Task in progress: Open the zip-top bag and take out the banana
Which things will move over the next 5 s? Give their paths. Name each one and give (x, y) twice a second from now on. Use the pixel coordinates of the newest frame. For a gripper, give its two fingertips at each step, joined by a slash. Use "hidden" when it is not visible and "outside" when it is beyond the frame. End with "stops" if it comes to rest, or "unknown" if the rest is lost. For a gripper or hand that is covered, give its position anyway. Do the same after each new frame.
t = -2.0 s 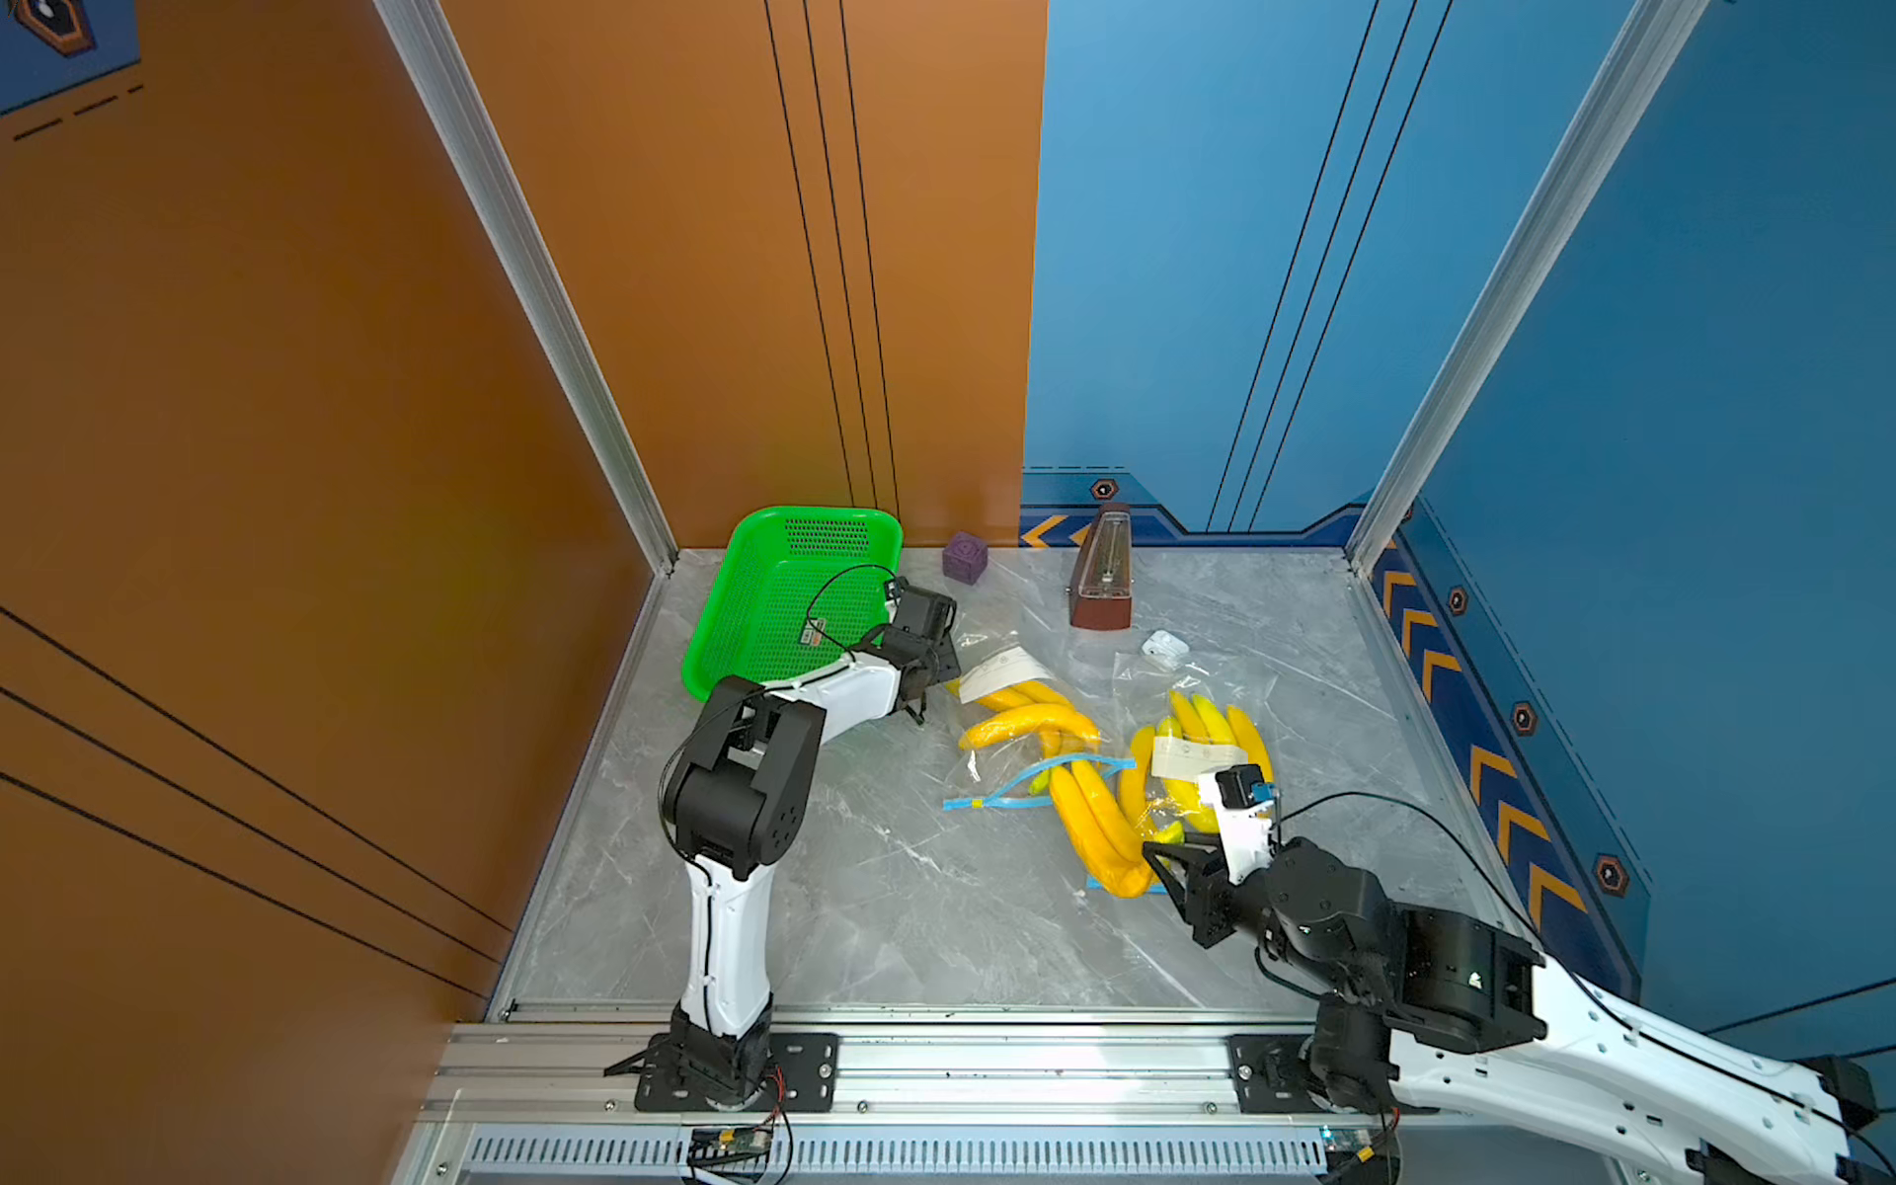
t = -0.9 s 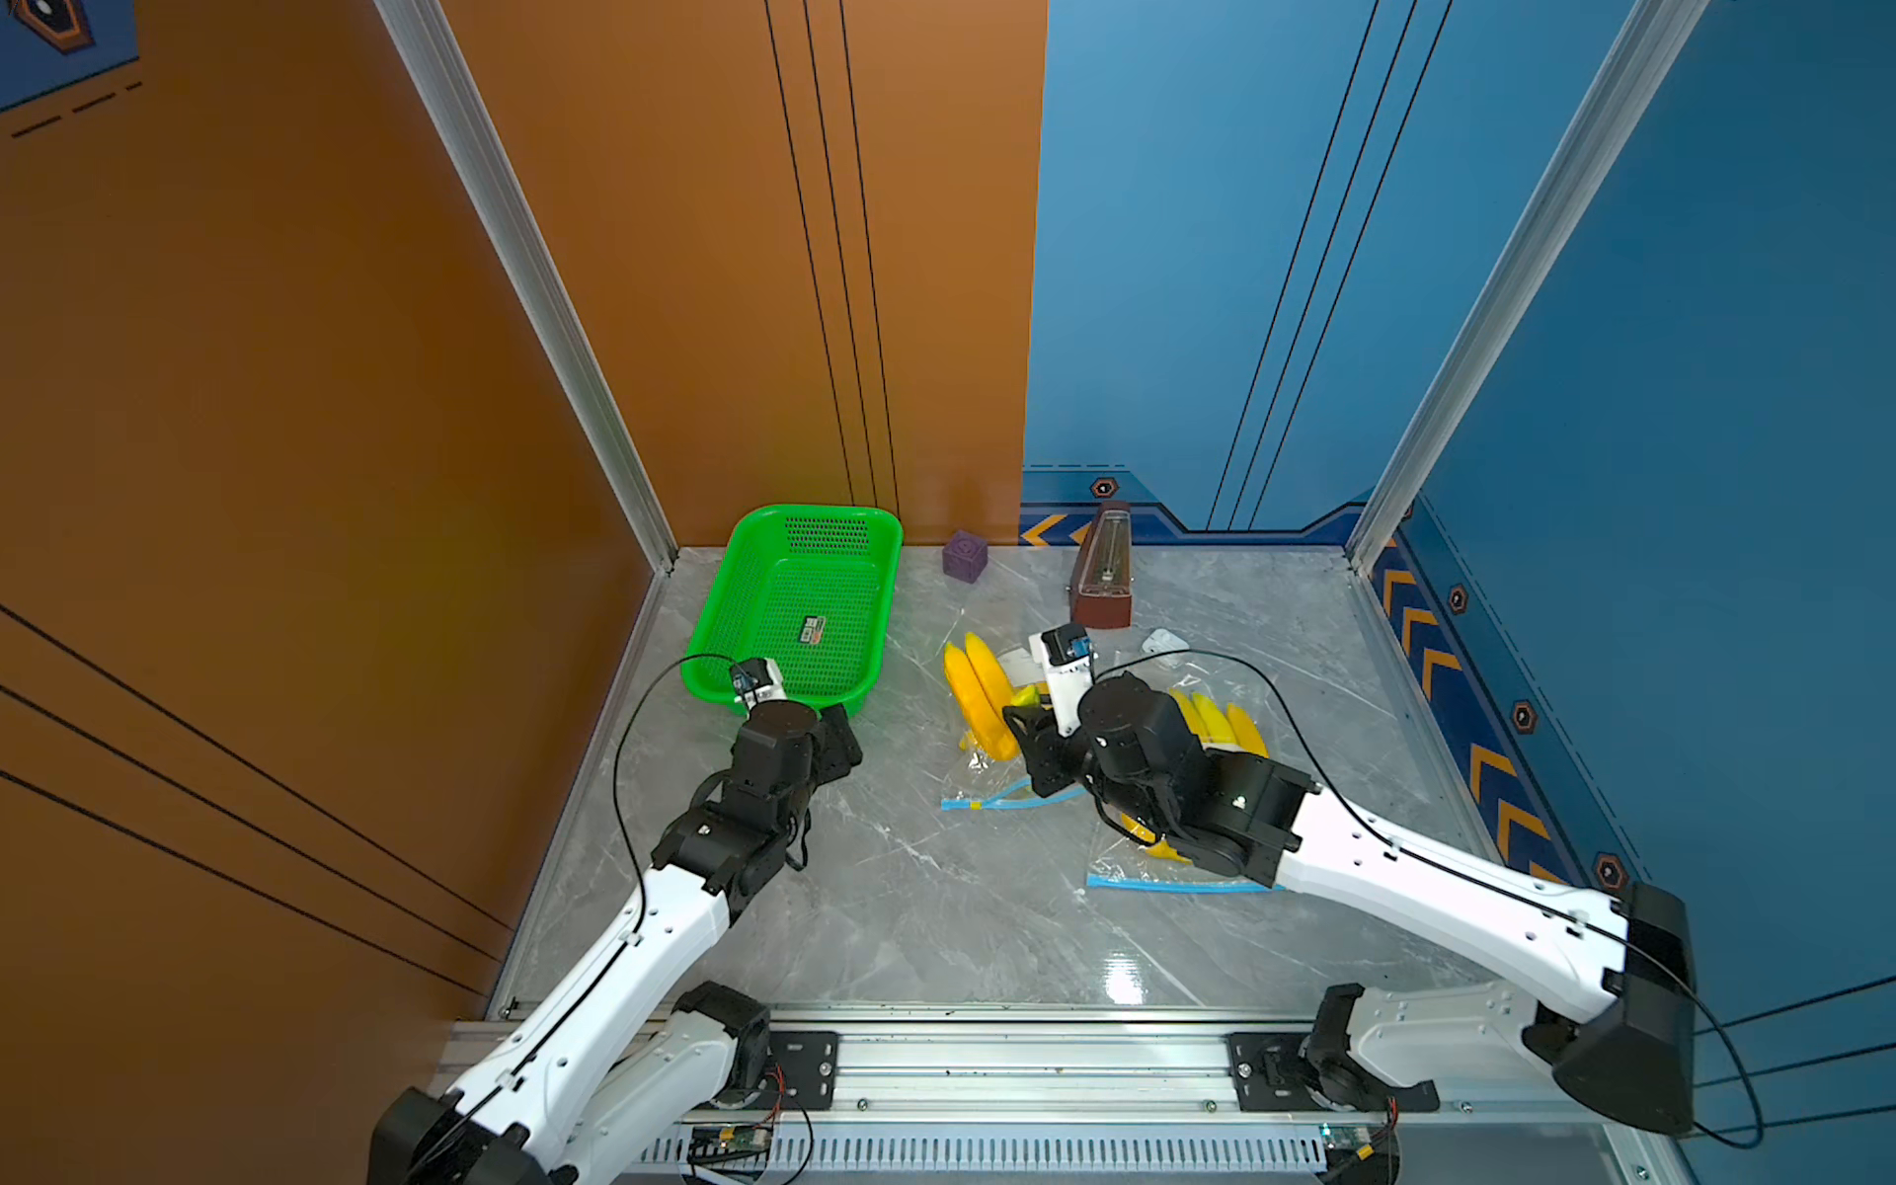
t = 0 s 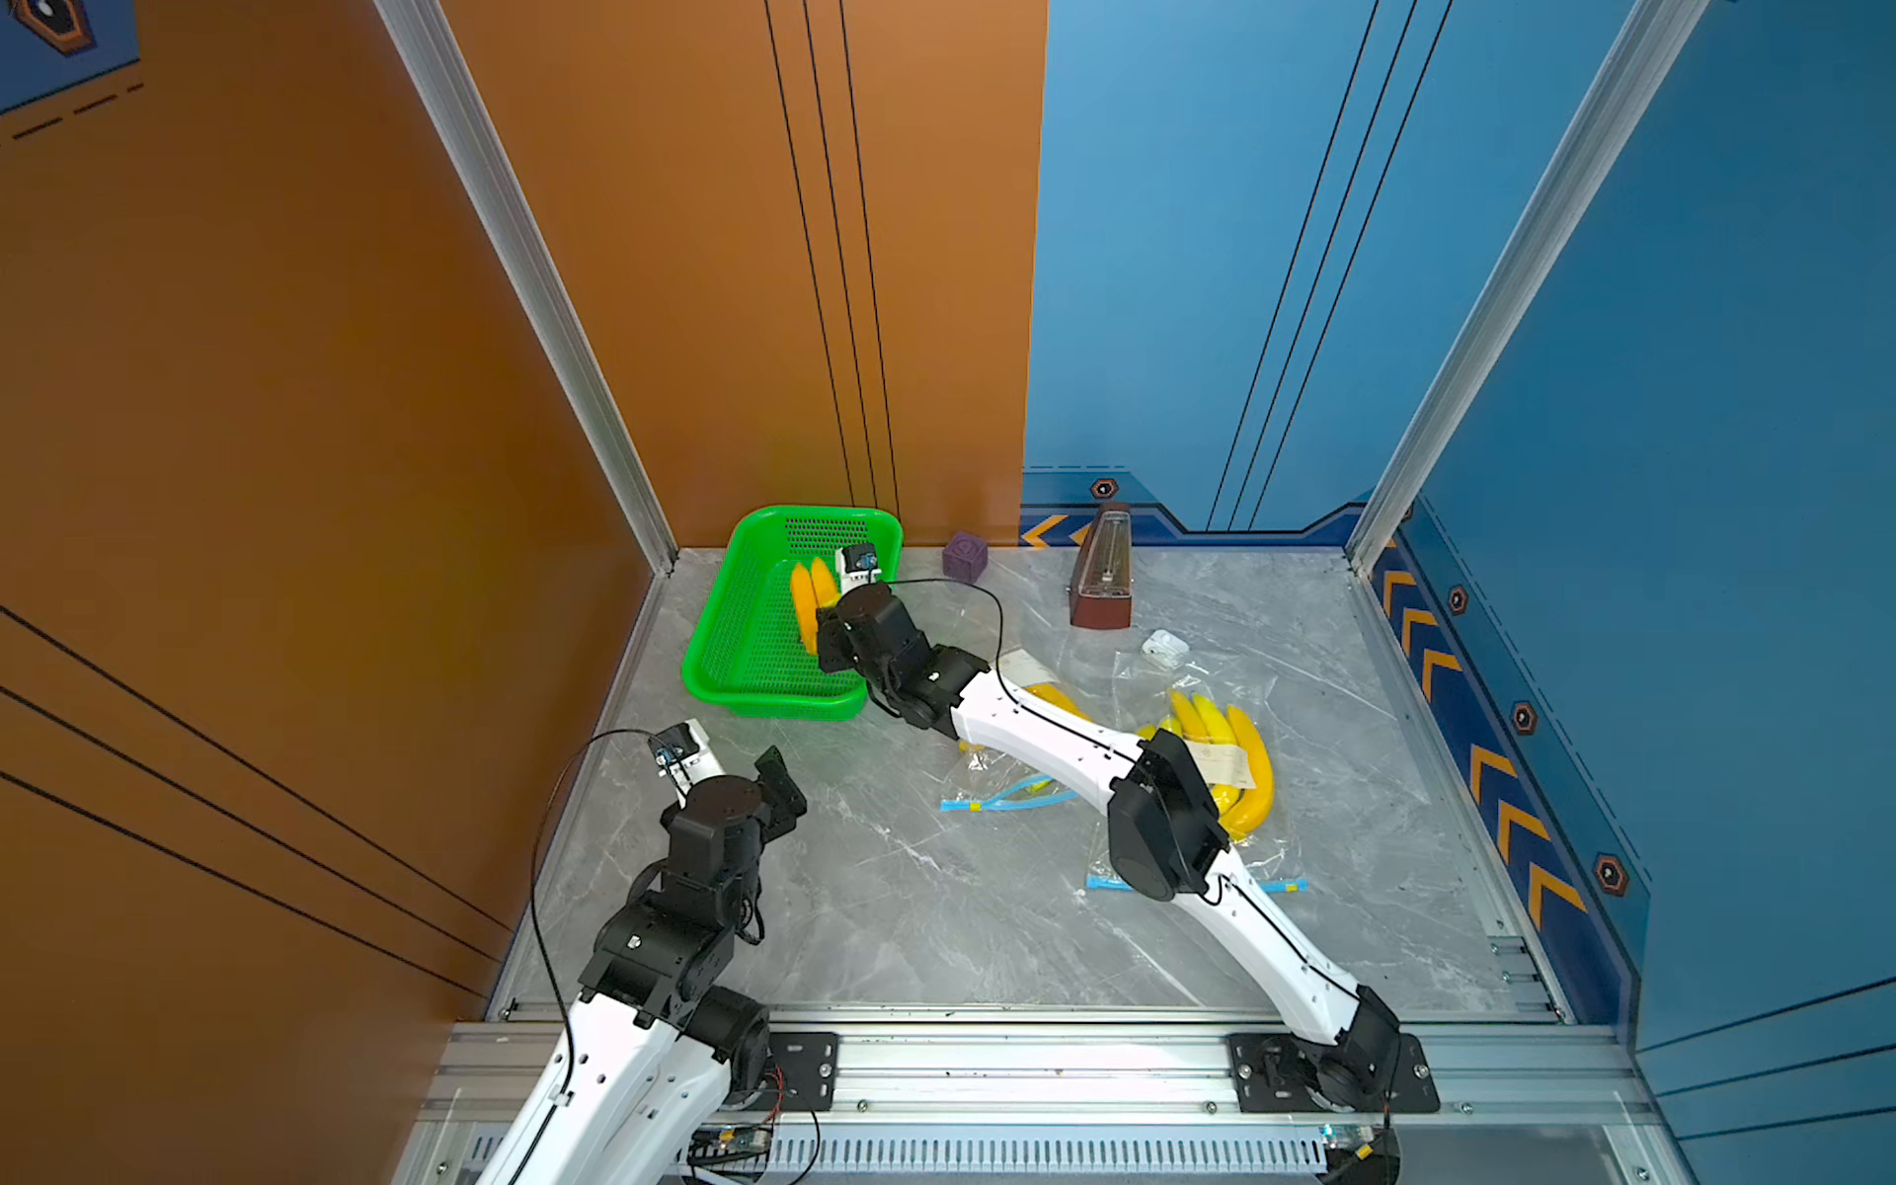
pair of yellow bananas: (815, 607) (825, 633) stops
robot's left gripper: (714, 784)/(777, 754) (709, 789)/(772, 758) (778, 774)/(842, 760) (948, 778)/(1004, 804) (1002, 756)/(1044, 783) (1032, 751)/(1034, 752) (1042, 749)/(1043, 750) (1054, 754)/(1055, 755) (1059, 755)/(1061, 756) (1063, 746)/(1065, 746) (1042, 750)/(1043, 751)
robot's right gripper: (819, 609)/(838, 606) (811, 638)/(850, 633) (872, 619)/(919, 610) (1053, 746)/(1089, 743) (1089, 770)/(1117, 771) (1074, 773)/(1099, 772) (1061, 774)/(1089, 770) (1076, 735)/(1111, 731) (1055, 743)/(1090, 741) (1025, 773)/(1066, 777) (1017, 763)/(1059, 769)

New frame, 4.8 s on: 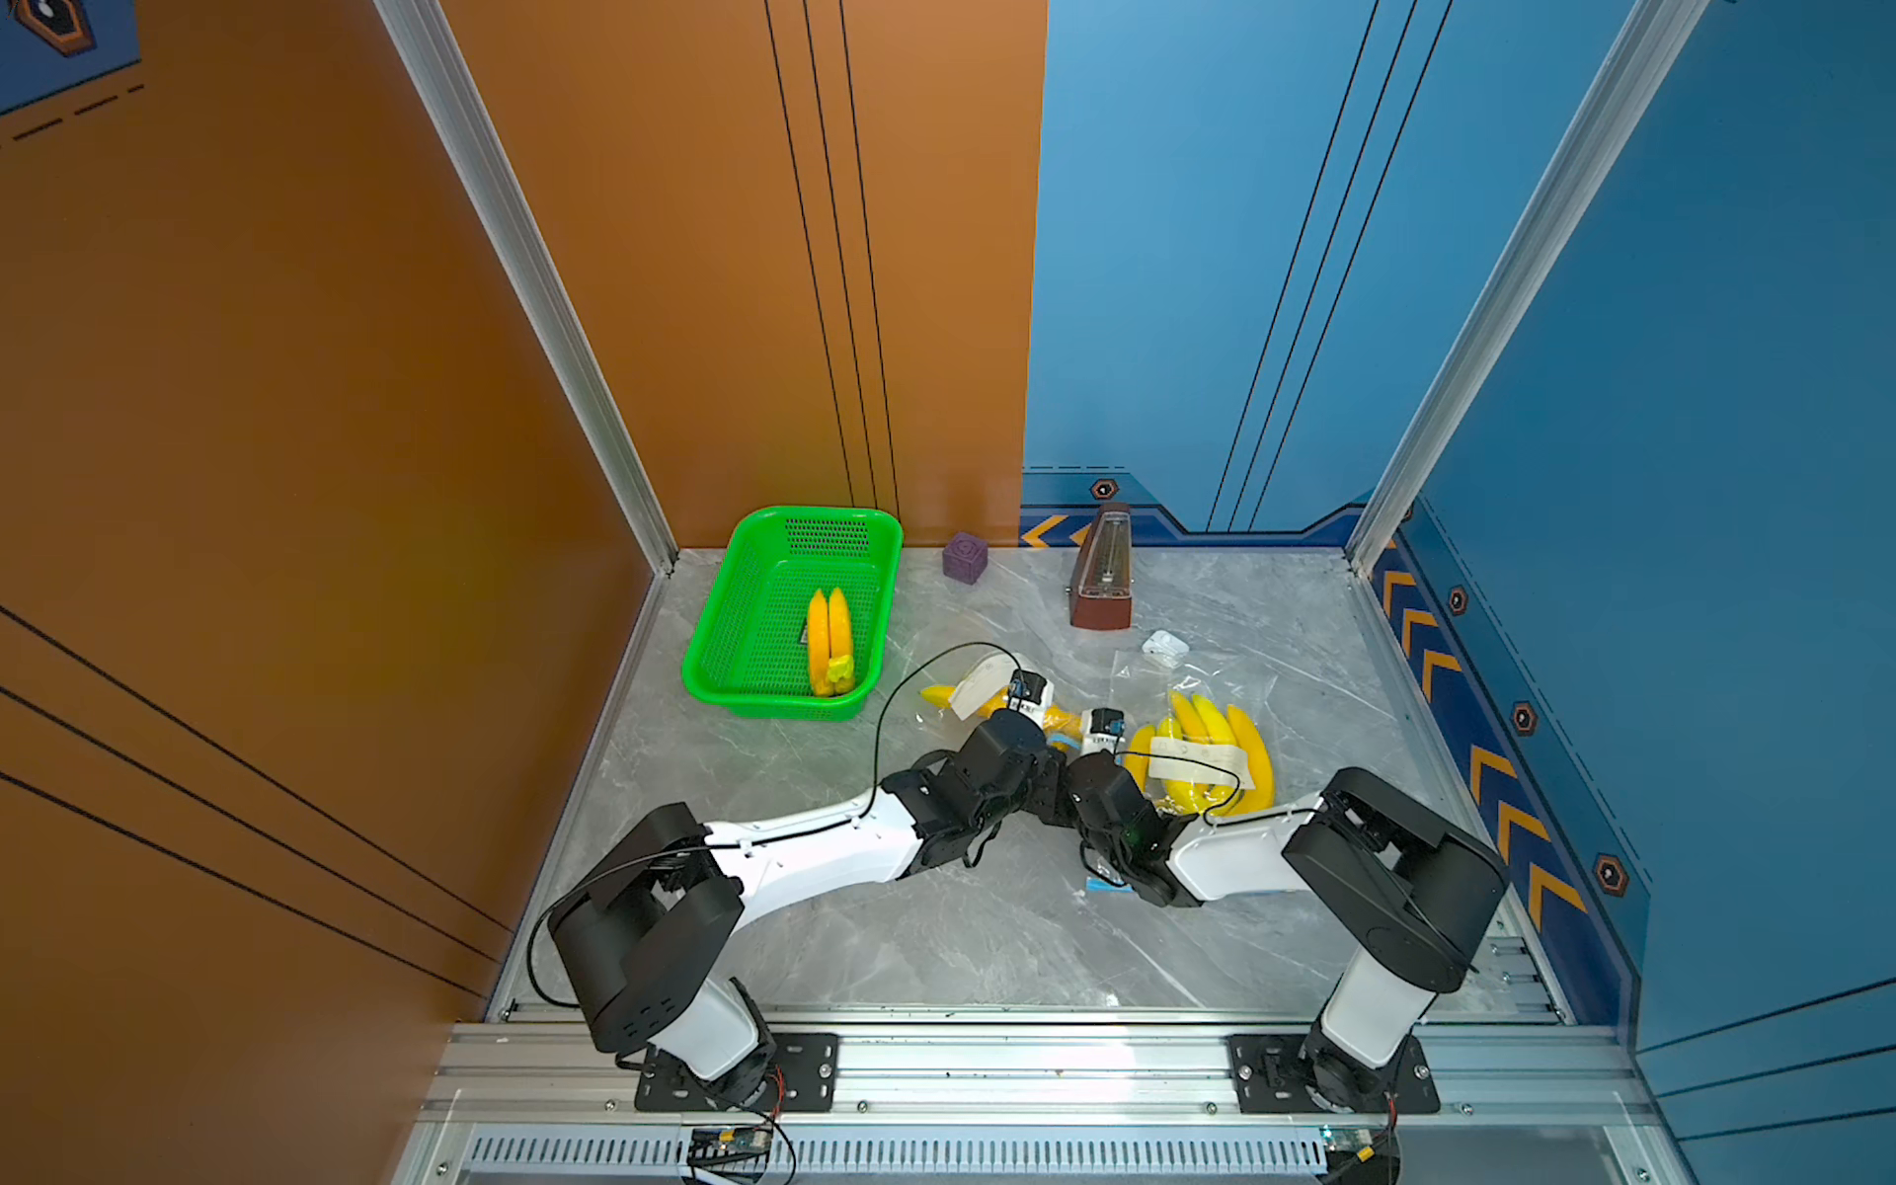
pair of yellow bananas: (1004, 714) (996, 718) (995, 720) (997, 716) (1000, 714) (1009, 714) (1017, 713) (1048, 724) (1057, 740) (1055, 754) (1078, 766)
single yellow banana: hidden hidden (1028, 741) (1030, 741) (1032, 741) (1035, 745) (1044, 746) (1078, 744) (1093, 754) (1093, 763) (1106, 780)
clear zip-top bag with blue seal: (998, 729) (992, 731) (994, 732) (999, 730) (1002, 729) (1007, 729) (1014, 729) (1033, 746) (1043, 759) (1046, 764) (1064, 772)
robot's left gripper: (1055, 753)/(1057, 754) (1032, 755)/(1034, 755) (954, 720)/(1005, 727) (894, 758)/(949, 743) (937, 756)/(973, 746) (951, 759)/(972, 753) (949, 755)/(957, 752) (902, 729)/(952, 715) (911, 734)/(966, 718) (932, 735)/(953, 730) (928, 710)/(929, 710)
robot's right gripper: (1029, 766)/(1070, 772) (1029, 765)/(1056, 769) (1020, 768)/(1060, 770) (1011, 769)/(1055, 771) (1003, 762)/(1051, 765) (1023, 770)/(1053, 773) (1037, 759)/(1049, 760) (1103, 770)/(1115, 771) (1113, 794)/(1125, 795) (1111, 802)/(1122, 802) (1137, 822)/(1149, 823)

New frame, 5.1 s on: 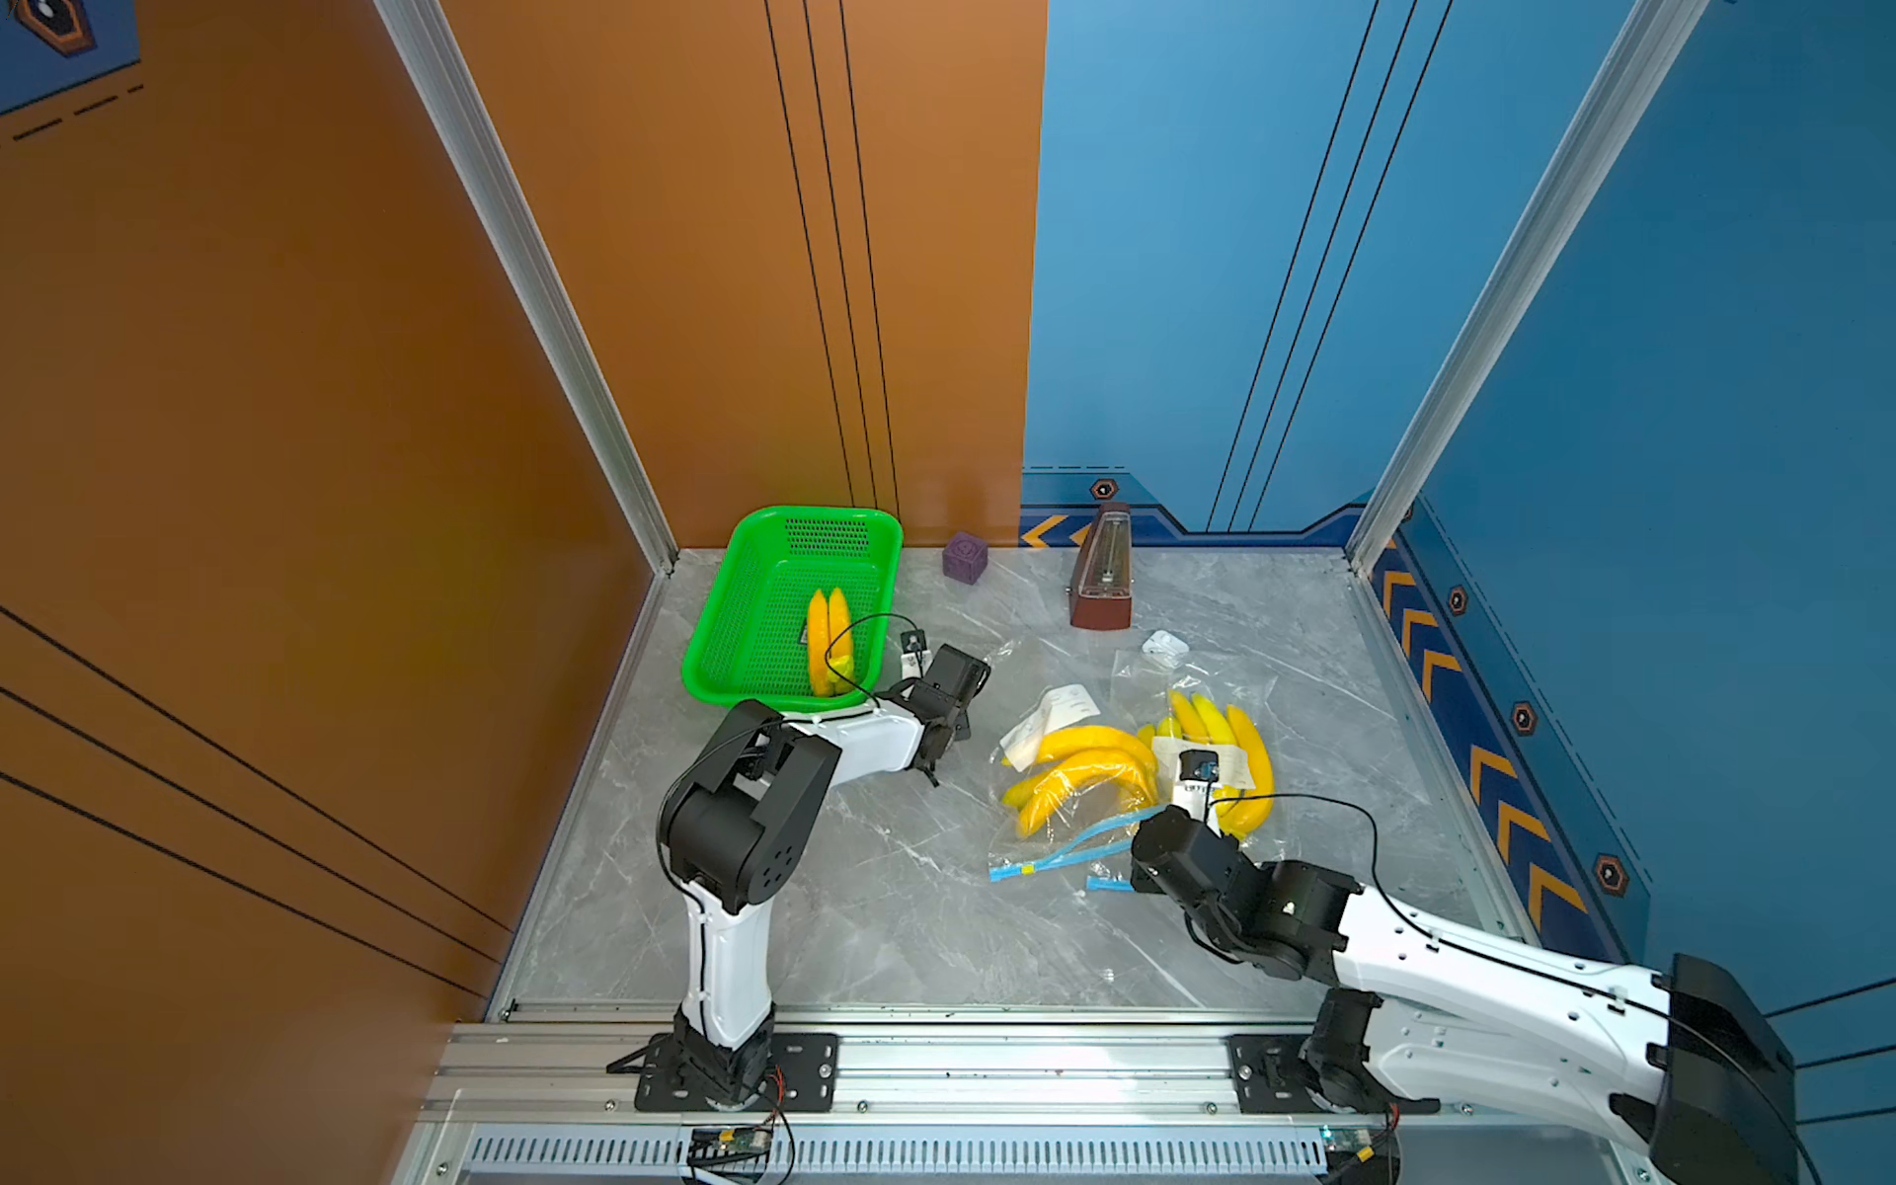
pair of yellow bananas: (1081, 767) (1099, 779) (1108, 779) (1103, 777) (1120, 783) (1154, 774) (1206, 750) (1167, 704) (1044, 642) (921, 579) (829, 581)
clear zip-top bag with blue seal: (1066, 773) (1081, 788) (1087, 788) (1083, 786) (1066, 750) (1058, 733) (1050, 728) (1041, 725) (1033, 724) stops
robot's left gripper: (926, 712)/(927, 712) (924, 685)/(975, 682) (960, 675)/(1018, 685) (996, 691)/(1000, 692) (955, 657)/(956, 657) (940, 646)/(941, 646) (930, 646)/(931, 646) (924, 655)/(974, 659) (855, 626)/(933, 624) (736, 697)/(822, 678) (722, 725)/(808, 704)
robot's right gripper: (1143, 824)/(1155, 825) (1164, 834)/(1177, 835) (1172, 832)/(1185, 833) (1169, 830)/(1181, 831) (1179, 834)/(1192, 835) (1213, 830)/(1226, 833) (1269, 825)/(1282, 829) (1284, 783)/(1298, 788) (1185, 711)/(1198, 714) (983, 620)/(995, 622) (877, 623)/(888, 625)

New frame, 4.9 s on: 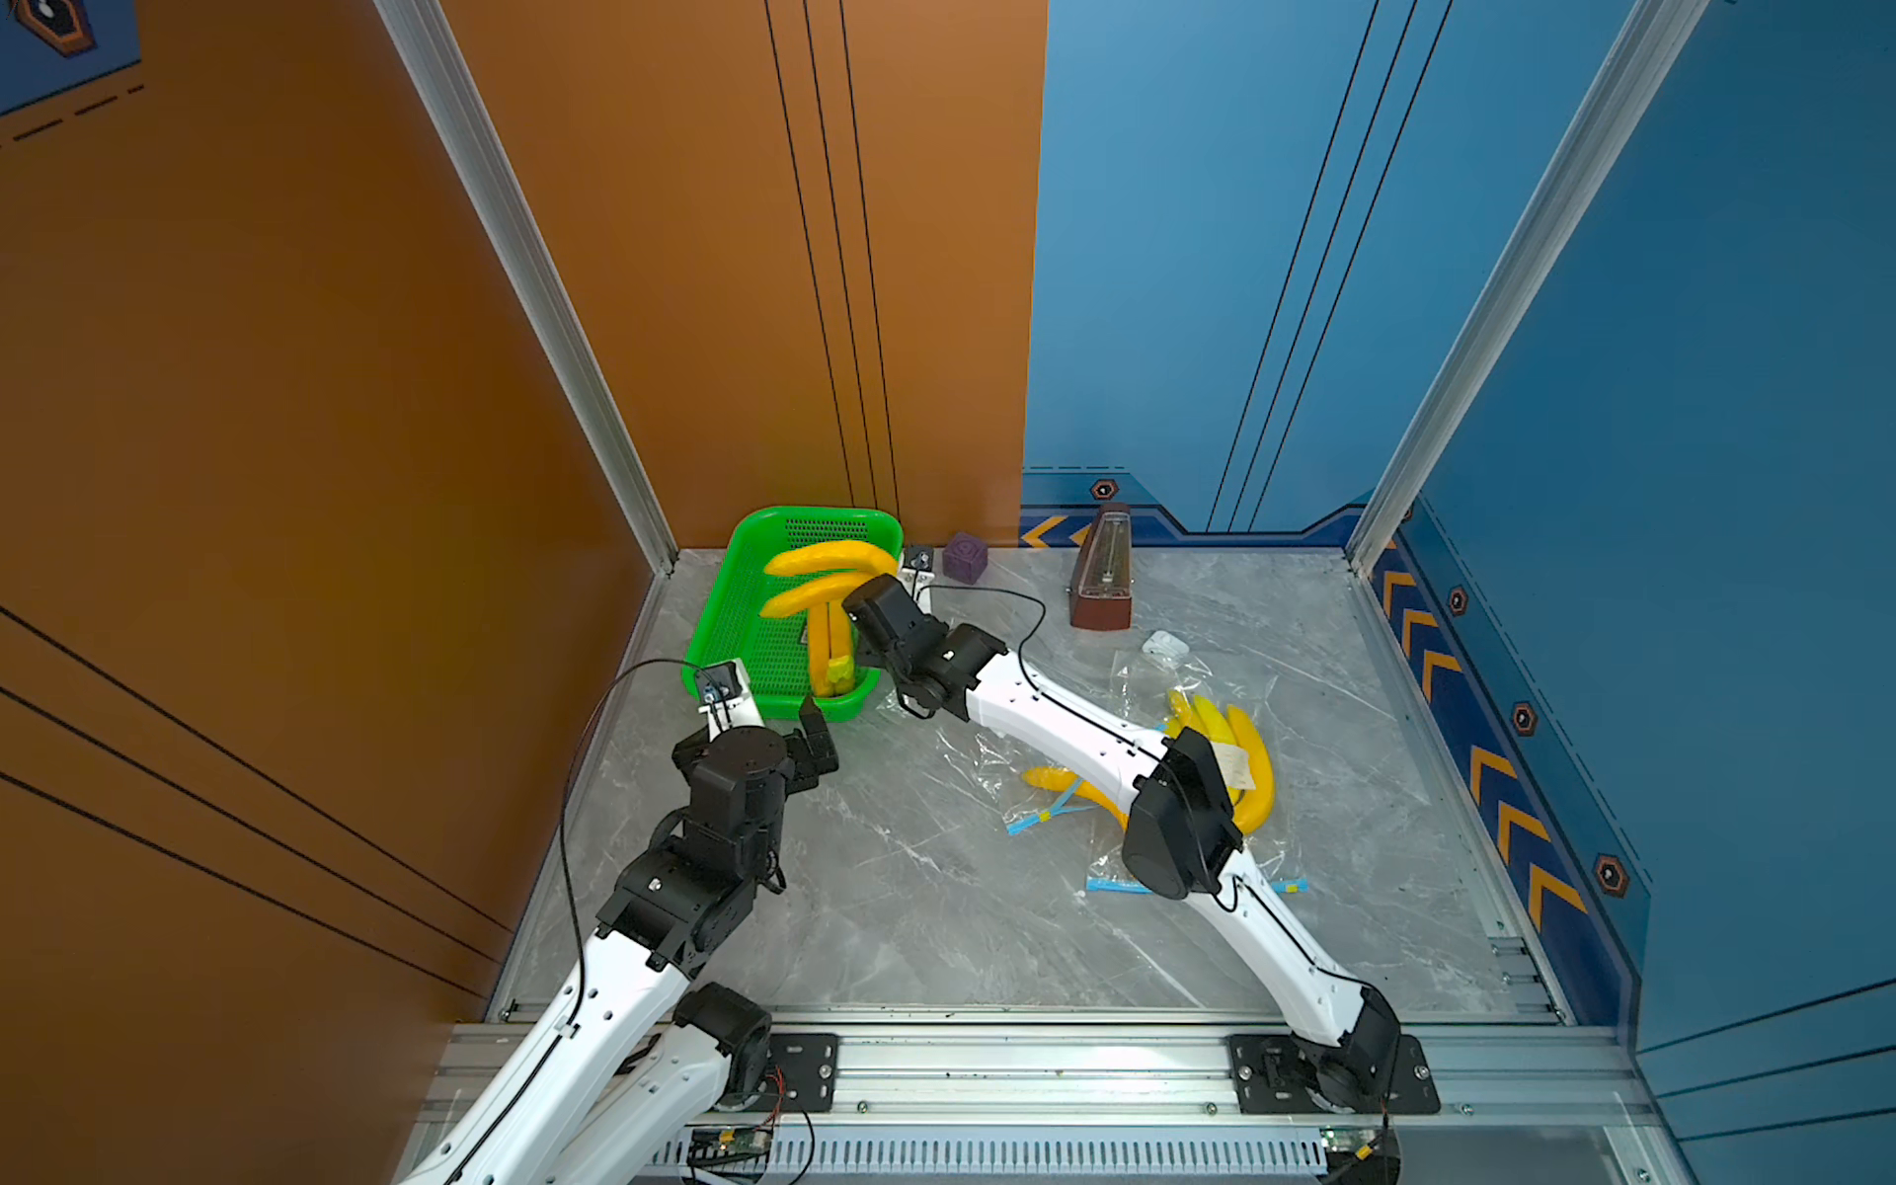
pair of yellow bananas: (833, 575) (803, 622) stops
single yellow banana: (1096, 800) (1096, 800) (1096, 800) (1096, 800) (1096, 800) (1096, 800) (1087, 794) (1106, 785) (1138, 782) (1146, 802) (1142, 767)
robot's left gripper: (723, 722)/(809, 701) (715, 732)/(802, 709) (733, 733)/(817, 712) (830, 733)/(909, 730) (925, 736)/(995, 745) (953, 750)/(1015, 760) (954, 760)/(1013, 769) (946, 757)/(1005, 764) (923, 752)/(982, 755) (914, 742)/(975, 743) (902, 734)/(972, 736)
robot's right gripper: (884, 618)/(895, 619) (850, 644)/(872, 647) (864, 626)/(904, 628) (1020, 702)/(1069, 697) (1134, 803)/(1193, 799) (1112, 827)/(1163, 819) (1098, 827)/(1134, 819) (1124, 816)/(1150, 812) (1159, 824)/(1186, 822) (1177, 858)/(1204, 854) (1183, 825)/(1210, 822)

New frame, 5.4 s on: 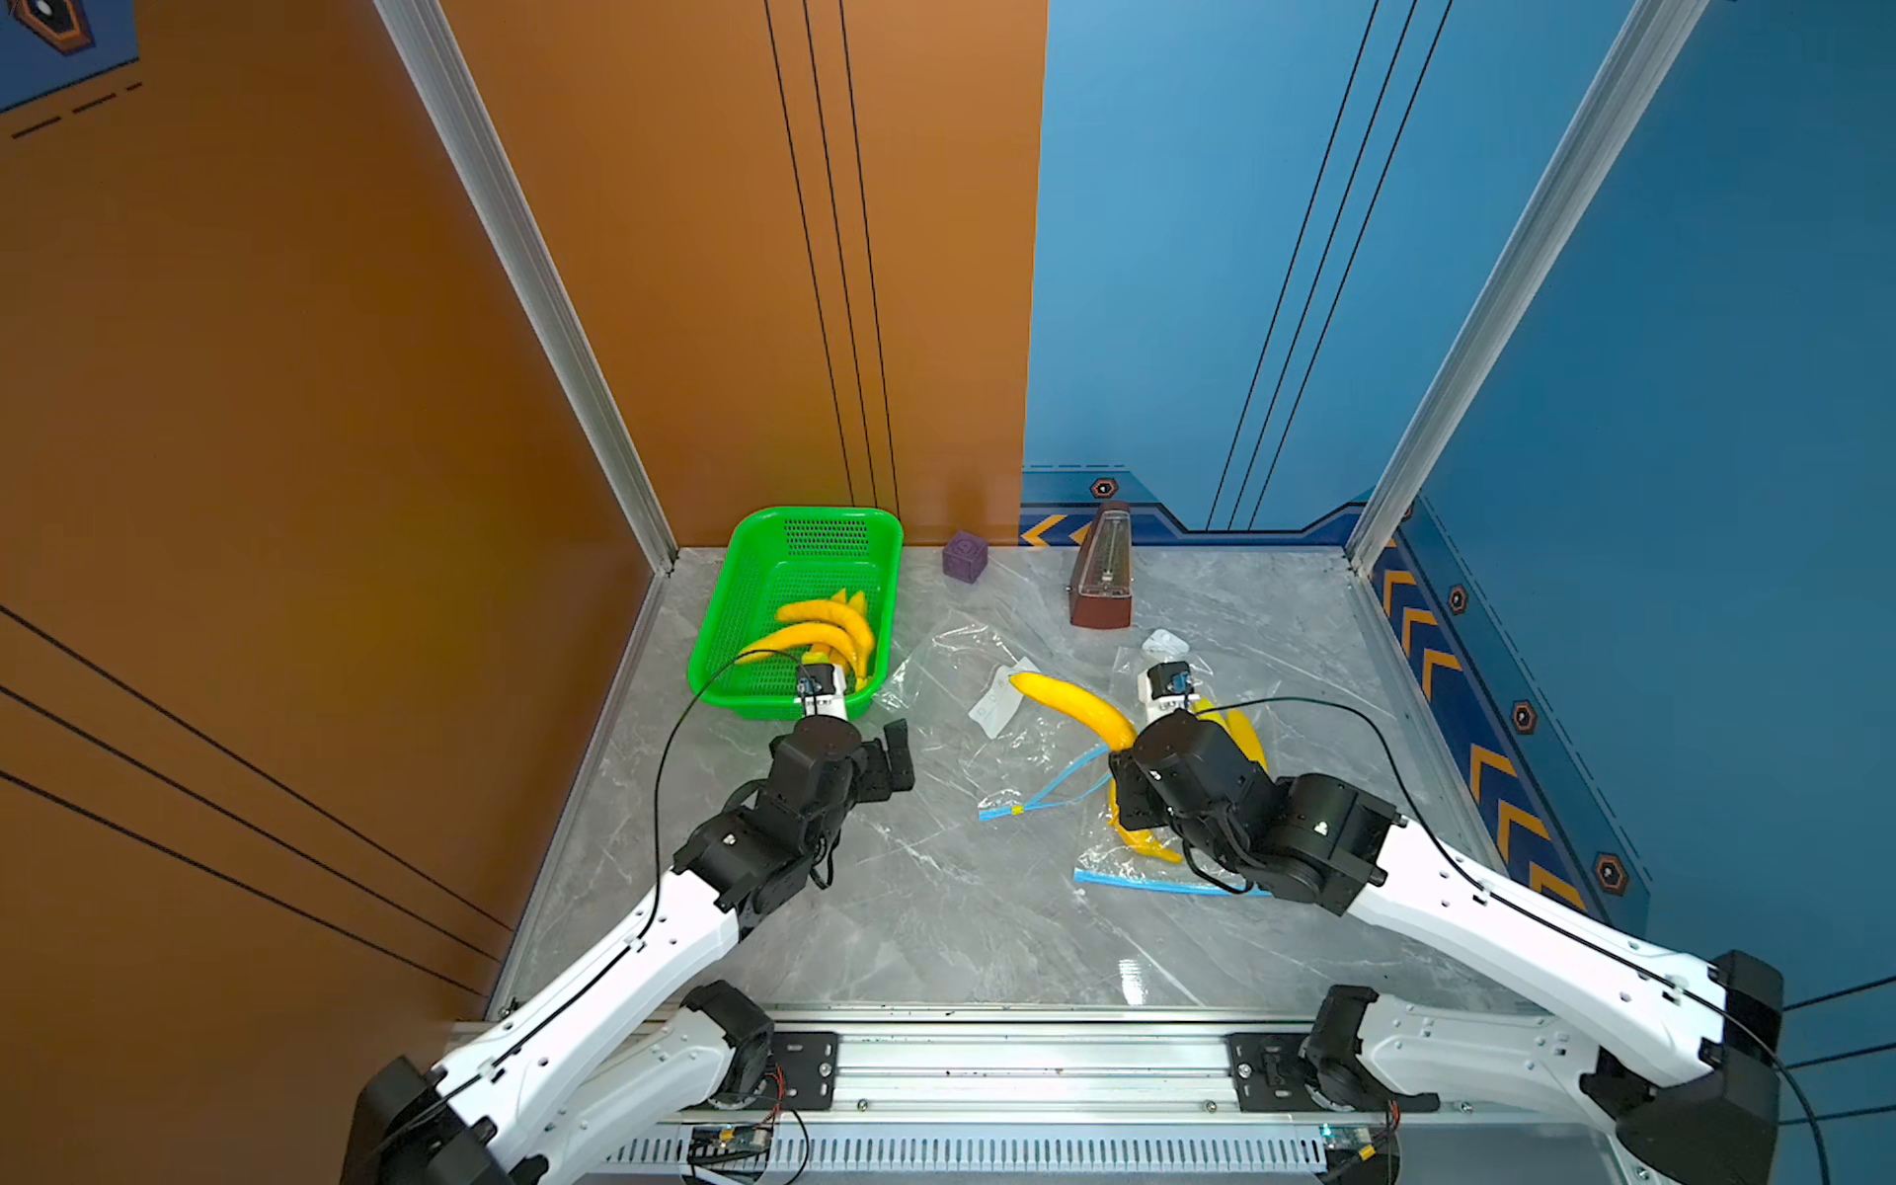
single yellow banana: (1078, 708) (909, 639) (852, 628) (804, 625) (797, 650) stops
clear zip-top bag with blue seal: (1010, 717) (1010, 717) (1010, 717) (1010, 717) (1010, 717) (1010, 717) (1010, 717) (1012, 694) (1015, 663) (1016, 646) (1016, 646)
robot's left gripper: (826, 733)/(903, 727) (727, 748)/(814, 730) (708, 755)/(797, 733) (707, 757)/(795, 735) (705, 758)/(794, 735) (751, 754)/(837, 742) (923, 772)/(1000, 798) (979, 770)/(1038, 804) (974, 696)/(1029, 728) (1043, 733)/(1108, 775) (1081, 808)/(1131, 843)
robot's right gripper: (1113, 760)/(1141, 757) (933, 673)/(958, 671) (845, 637)/(867, 634) (834, 649)/(856, 646) (825, 648)/(861, 642) (905, 613)/(949, 609) (1094, 680)/(1138, 686) (1201, 748)/(1247, 766) (1229, 782)/(1276, 803) (1272, 830)/(1313, 862) (1249, 843)/(1285, 872)

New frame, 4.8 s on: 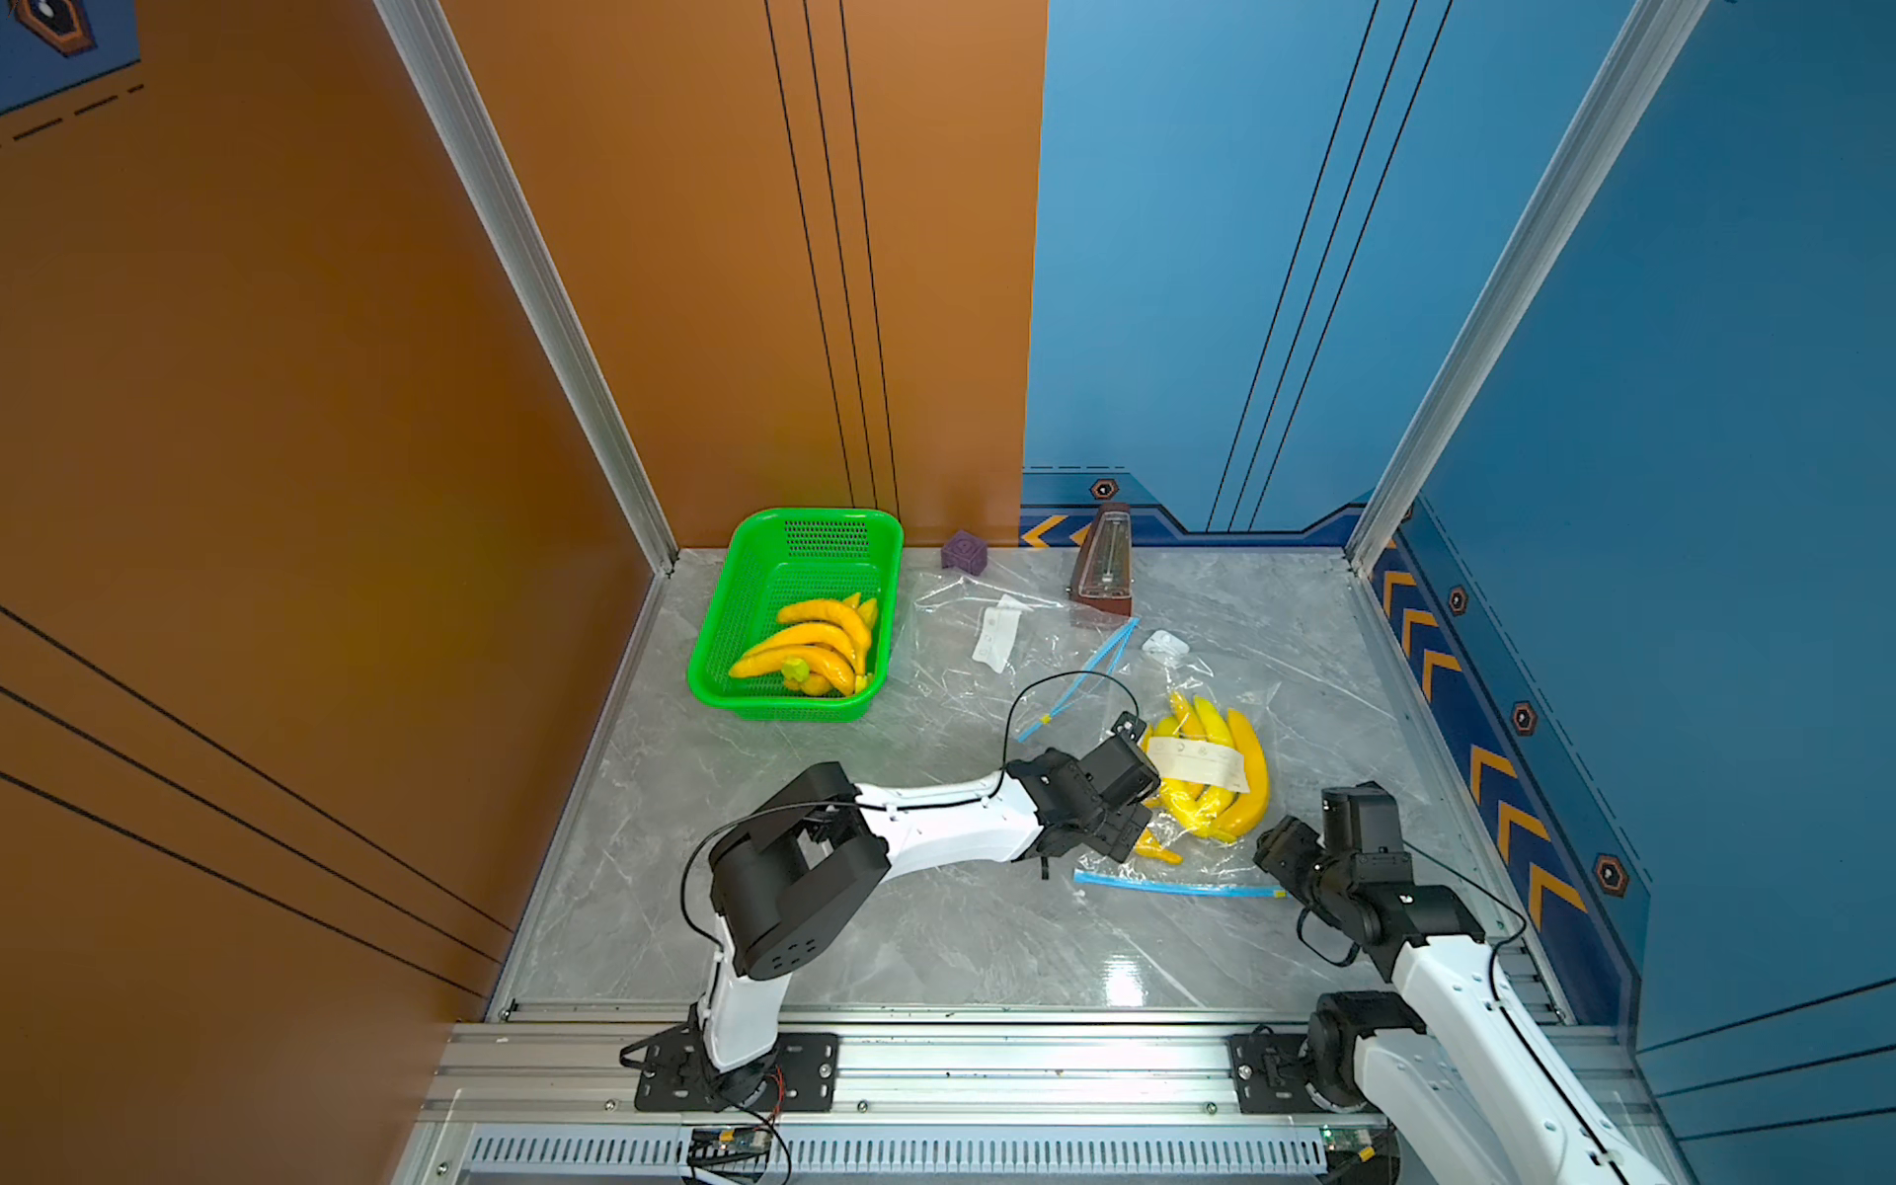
clear zip-top bag with blue seal: (1188, 782) (1186, 780) (1182, 776) (1182, 776) (1166, 781) (1120, 794) stops
bunch of yellow bananas: (1191, 773) (1190, 770) (1188, 764) (1188, 764) (1172, 769) (1123, 782) stops
robot's left gripper: (1068, 776)/(1129, 818) (1070, 815)/(1114, 847) (993, 824)/(1039, 850) (1064, 804)/(1104, 824) (1092, 814)/(1097, 816) (1010, 782)/(1011, 782) (999, 786)/(1000, 787) (1007, 792)/(1008, 792) (998, 799)/(1024, 808) (1063, 821)/(1105, 885) (1145, 878)/(1156, 938)
robot's right gripper: (1261, 839)/(1300, 871) (1222, 846)/(1255, 869) (1180, 844)/(1214, 861) (1211, 831)/(1247, 852) (1212, 833)/(1248, 854) (1209, 837)/(1243, 857) (1157, 892)/(1182, 905) (1137, 892)/(1150, 900) (1163, 893)/(1164, 893) (1172, 874)/(1173, 874) (1170, 863)/(1171, 864)

